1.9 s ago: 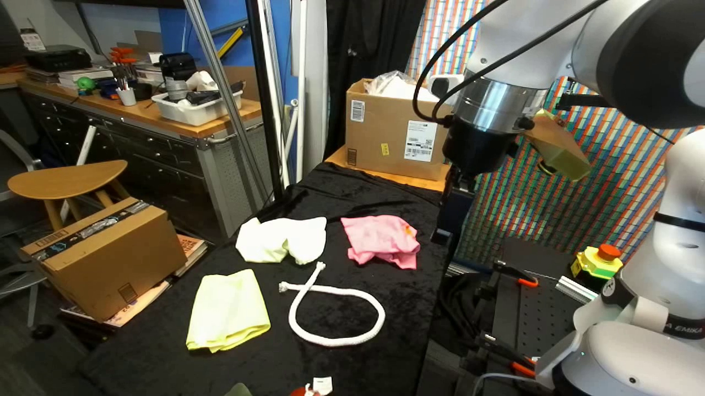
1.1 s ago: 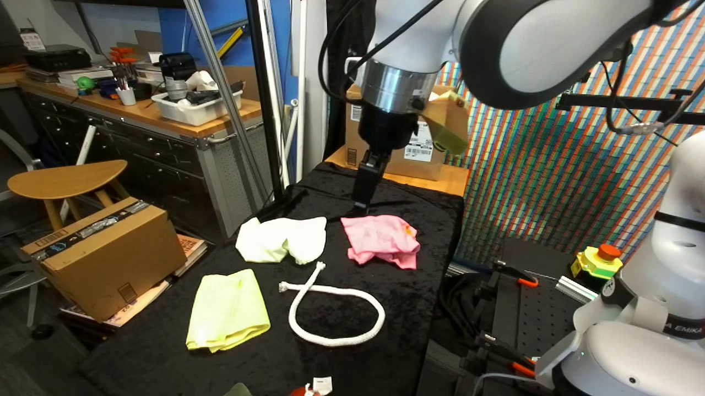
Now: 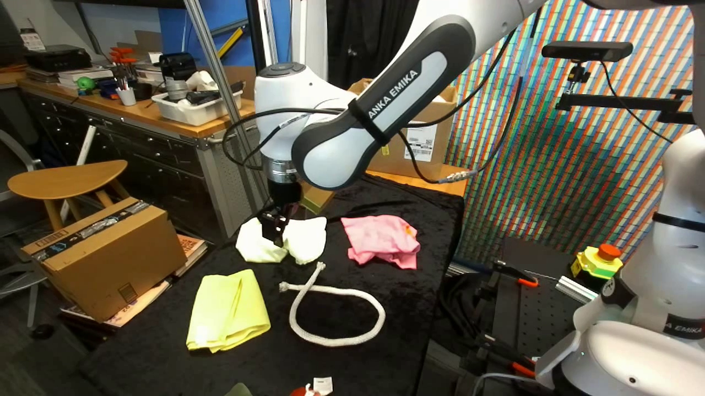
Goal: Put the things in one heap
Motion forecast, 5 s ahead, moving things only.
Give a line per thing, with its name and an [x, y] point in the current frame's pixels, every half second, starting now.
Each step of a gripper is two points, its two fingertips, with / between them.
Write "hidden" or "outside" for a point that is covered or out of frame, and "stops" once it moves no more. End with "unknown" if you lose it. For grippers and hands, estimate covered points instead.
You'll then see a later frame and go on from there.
pale green cloth: [282, 239] [282, 239] [282, 239] [282, 239] [282, 239] [280, 239] [273, 236] [280, 238] [311, 259] [354, 281] [342, 307]
gripper: [300, 218]/[280, 243] [286, 200]/[262, 223] [294, 210]/[273, 231] [298, 223]/[279, 243] [294, 236]/[281, 250] [283, 238]/[280, 242] [277, 230]/[275, 232] [291, 228]/[290, 230] [327, 246]/[328, 247] [368, 260]/[369, 262] [348, 289]/[349, 292]

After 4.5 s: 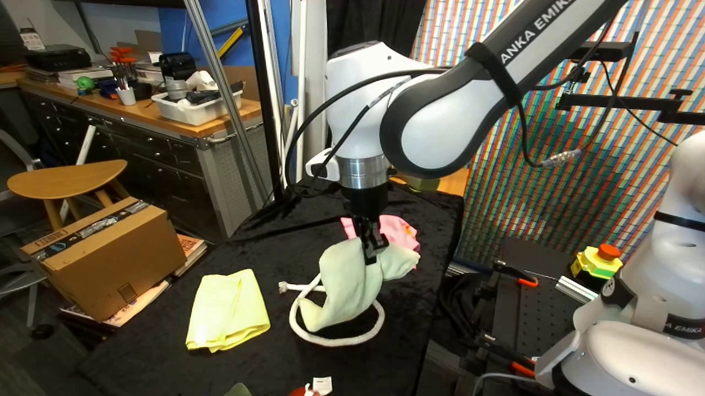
pale green cloth: [355, 279] [343, 305] [338, 309] stops
gripper: [368, 259]/[369, 261] [349, 288]/[350, 290] [339, 289]/[339, 291] [335, 283]/[335, 290] [331, 266]/[329, 293] [319, 243]/[313, 277] [290, 250]/[283, 287] [259, 270]/[252, 313] [237, 280]/[227, 322] [234, 289]/[224, 330] [228, 300]/[215, 341]

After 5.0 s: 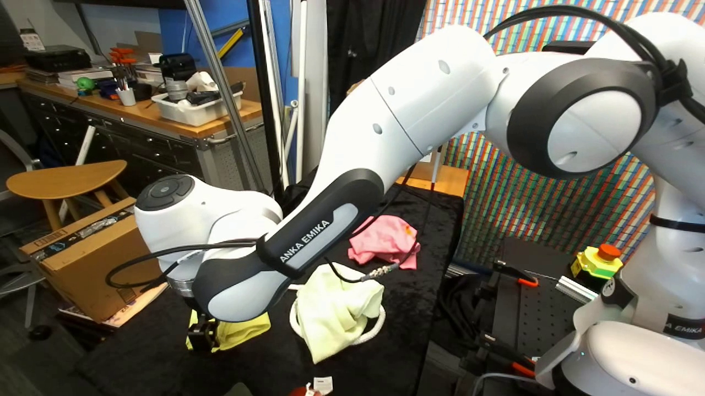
yellow cloth: [227, 311] [227, 311] [227, 311] [228, 311] [228, 311] [227, 310] [224, 309] [228, 304] [249, 298] [295, 286] [327, 283]
gripper: [228, 300]/[215, 341] [223, 307]/[209, 349] [223, 303]/[209, 343] [223, 302]/[209, 340] [221, 310]/[215, 327] [216, 312]/[214, 317] [210, 301]/[208, 306] [220, 287]/[218, 292] [253, 273]/[251, 277] [302, 246]/[300, 250] [354, 243]/[353, 247]

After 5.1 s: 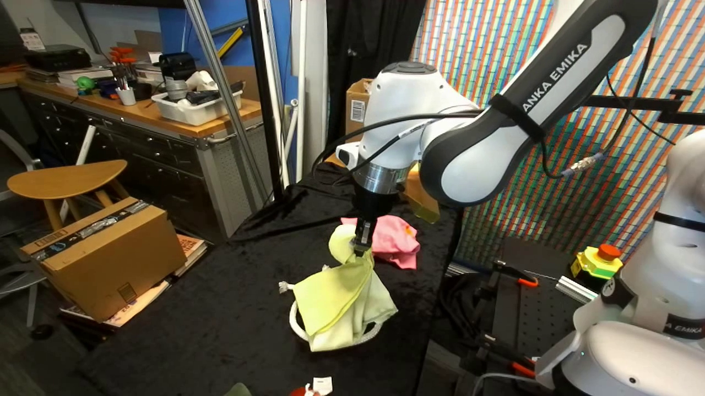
yellow cloth: [335, 283] [332, 294] [331, 297] [330, 300] [329, 301] hidden hidden hidden hidden hidden hidden
gripper: [357, 249]/[356, 253] [352, 284]/[352, 288] [340, 297]/[339, 308] [336, 281]/[336, 312] [326, 290]/[331, 332] [307, 331]/[317, 384] [296, 381]/outside outside outside outside outside

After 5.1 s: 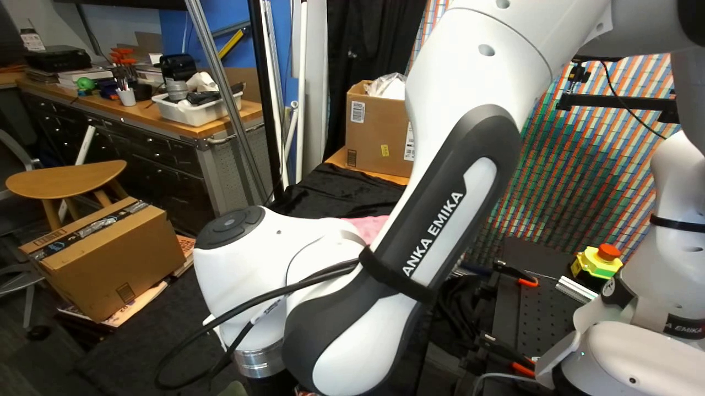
red plush radish with green leaves: [278, 394] [258, 385] [248, 342] [261, 307] [285, 287] [296, 282] stops
gripper: outside [270, 386]/[270, 392] [260, 322]/[258, 327] [277, 284]/[275, 288] [305, 272]/[302, 275] [314, 278]/[311, 280] [314, 278]/[309, 282] [321, 273]/[302, 290] [324, 268]/[298, 291] [320, 264]/[294, 288] [324, 255]/[298, 279]

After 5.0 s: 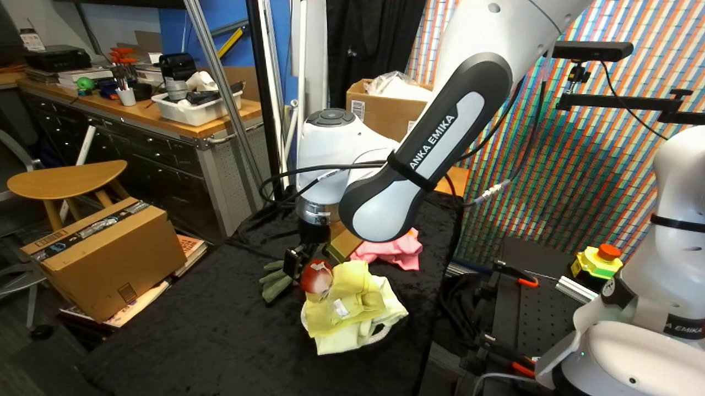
pink cloth: [384, 241] [384, 241] [384, 241] [384, 241] [384, 241] [384, 241] [383, 239] [377, 231] [367, 221] [337, 211] [324, 227]
gripper: [324, 255]/[298, 279] [340, 233]/[315, 254] [371, 222]/[347, 238] [394, 224]/[369, 238] [407, 231]/[381, 243] [409, 236]/[385, 246] [397, 239]/[388, 242] [386, 232]/[384, 233] [373, 209]/[371, 210] [350, 194]/[348, 195] [344, 217]/[343, 219]

